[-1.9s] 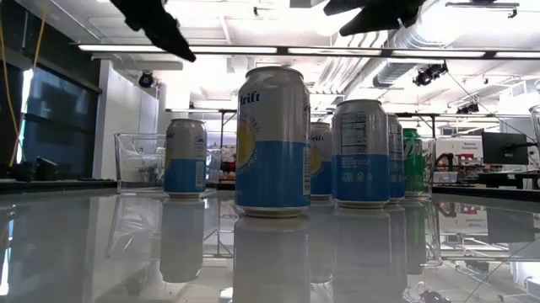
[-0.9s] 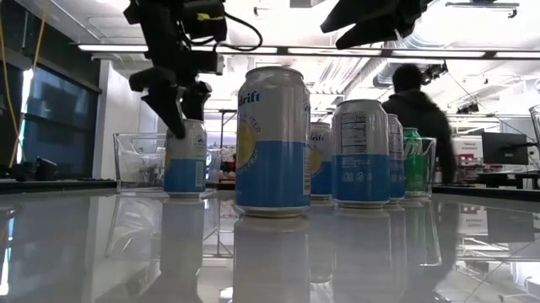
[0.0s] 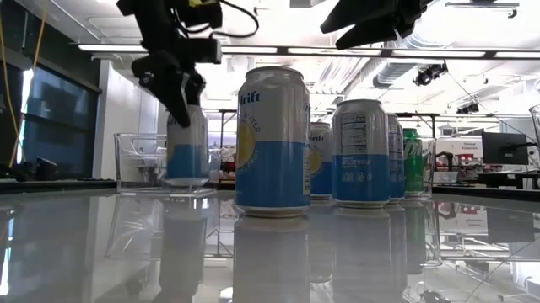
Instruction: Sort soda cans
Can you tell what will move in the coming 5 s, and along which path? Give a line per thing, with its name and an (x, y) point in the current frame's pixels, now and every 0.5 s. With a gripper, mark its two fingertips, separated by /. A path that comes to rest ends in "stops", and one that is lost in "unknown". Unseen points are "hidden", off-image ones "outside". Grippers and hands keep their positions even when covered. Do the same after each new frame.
blue and white soda can: (187, 146) (208, 88) (166, 109) (147, 139) (145, 150) (144, 151) (141, 152) (138, 157) stops
robot's left gripper: (199, 125)/(189, 126) (215, 64)/(219, 52) (157, 94)/(169, 95) (145, 129)/(157, 130) (145, 133)/(158, 134) (146, 135)/(160, 133) (148, 135)/(161, 133) (135, 140)/(146, 142) (139, 144)/(152, 142) (139, 139)/(152, 136) (174, 81)/(187, 68)
robot's right gripper: (318, 55)/(332, 66) (319, 56)/(333, 66) (319, 56)/(333, 67) (319, 57)/(333, 67) (320, 58)/(334, 68) (320, 58)/(334, 68) (320, 58)/(334, 68) (320, 58)/(334, 68) (321, 60)/(334, 69) (321, 60)/(334, 69) outside/(296, 30)

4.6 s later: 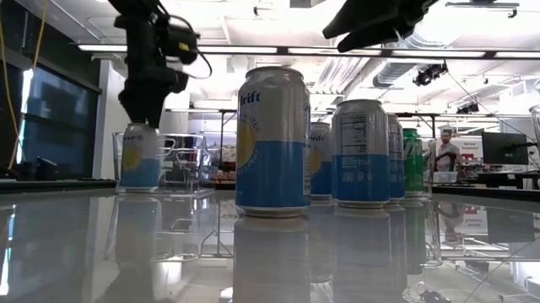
blue and white soda can: (273, 142) (273, 142) (273, 142) (273, 142) (273, 141) (273, 140) (236, 70) (195, 64) (189, 106) (183, 140) (185, 151)
robot's left gripper: (142, 133)/(154, 129) (182, 62)/(194, 44) (177, 29)/(191, 10) (171, 27)/(186, 14) (169, 31)/(183, 18) (168, 31)/(183, 19) (153, 33)/(169, 21) (129, 31)/(144, 16) (117, 28)/(134, 10) (120, 30)/(137, 14) (120, 29)/(136, 14)
robot's right gripper: (321, 60)/(334, 68) (285, 12)/(289, 45) (232, 19)/(257, 56) (241, 32)/(279, 66) (237, 116)/(276, 124) (241, 125)/(269, 130) (215, 49)/(231, 57) (195, 36)/(201, 45) (178, 80)/(182, 83) (181, 114)/(181, 119) (181, 126)/(181, 131)

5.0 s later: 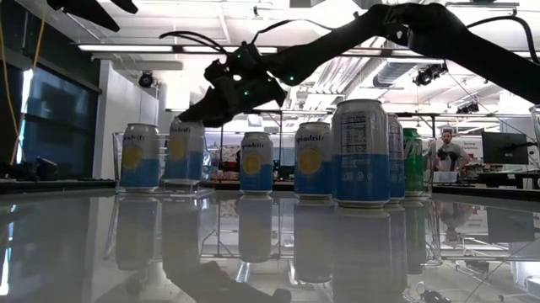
robot's left gripper: (120, 29)/(136, 14) (120, 29)/(136, 14) (120, 30)/(136, 14) (123, 31)/(140, 15) (122, 24)/(137, 4) (116, 23)/outside (117, 38)/(141, 12) (140, 37)/(168, 22) (147, 20)/(174, 20) (134, 53)/(160, 62) (130, 60)/(157, 67)
robot's right gripper: (181, 126)/(181, 131) (179, 131)/(179, 136) (175, 121)/(175, 127) (212, 84)/(212, 93) (233, 103)/(233, 109) (259, 110)/(258, 121) (287, 72)/(285, 86) (305, 40)/(304, 57) (265, 70)/(270, 80) (245, 122)/(249, 127) (249, 148)/(255, 150)

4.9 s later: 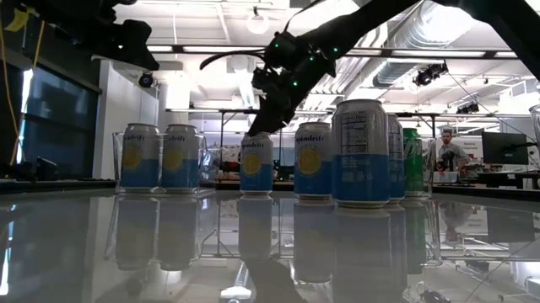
blue and white soda can: (256, 163) (255, 163) (232, 151) (208, 139) (199, 140) (199, 148) (198, 155) (197, 157) stops
robot's left gripper: (130, 59)/(157, 67) (121, 79)/(149, 85) (122, 59)/(147, 53) (121, 51)/(146, 41) (121, 51)/(146, 41) (121, 52)/(146, 41) (121, 52)/(146, 41) (121, 52)/(146, 41) (122, 52)/(147, 41) (137, 43)/(161, 27) (178, 69)/(204, 52)
robot's right gripper: (249, 146)/(255, 148) (249, 157)/(253, 156) (220, 98)/(229, 93) (196, 108)/(206, 110) (196, 130)/(205, 132) (194, 143)/(203, 145) (194, 145)/(203, 146) (192, 144)/(202, 144) (208, 103)/(216, 105) (299, 48)/(287, 62) (347, 1)/(332, 22)

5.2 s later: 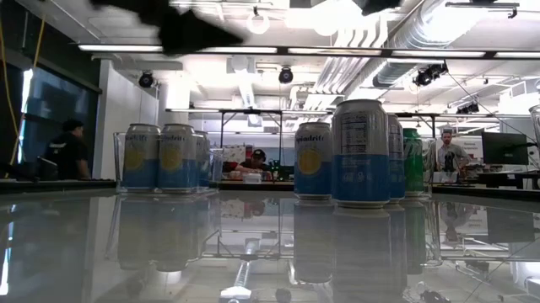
blue and white soda can: (314, 161) (314, 161) (314, 161) (314, 161) (314, 161) (312, 155) (310, 147) (291, 129) (212, 90) (168, 126) hidden
robot's left gripper: (244, 43)/(258, 3) (322, 22)/outside (304, 76)/(295, 63) (320, 119)/(314, 111) (320, 132)/(318, 125) (319, 145)/(318, 140) (323, 142)/(324, 136) (305, 107)/(309, 100) (211, 60)/(218, 56) (173, 103)/(184, 98) (165, 130)/(177, 125)
robot's right gripper: (375, 5)/(358, 32) (373, 4)/(363, 35) (368, 28)/(369, 56) (367, 26)/(370, 56) (367, 26)/(370, 56) (367, 27)/(370, 57) (367, 29)/(370, 59) (368, 32)/(371, 61) stops

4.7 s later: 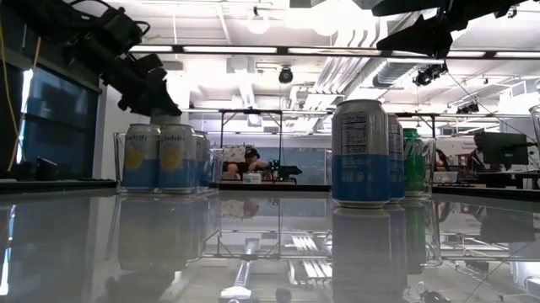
blue and white soda can: (360, 154) (360, 154) (360, 154) (360, 154) (360, 154) (360, 154) (360, 154) (359, 154) (287, 151) (246, 147) (242, 148)
robot's left gripper: (168, 117)/(179, 113) (164, 141)/(176, 136) (164, 150)/(178, 143) (159, 153)/(175, 143) (170, 122)/(183, 110) (178, 76)/(187, 59) (182, 65)/(192, 50) (192, 74)/(201, 60) (203, 73)/(211, 56) (196, 85)/(205, 68) (197, 74)/(201, 51)
robot's right gripper: (367, 35)/(372, 62) (367, 36)/(372, 63) (367, 36)/(372, 63) (367, 36)/(372, 63) (367, 36)/(372, 63) (360, 38)/(342, 56) (353, 111)/(333, 117) (354, 148)/(338, 148) (269, 121)/(275, 133) (236, 133)/(246, 137) (221, 116)/(235, 124)

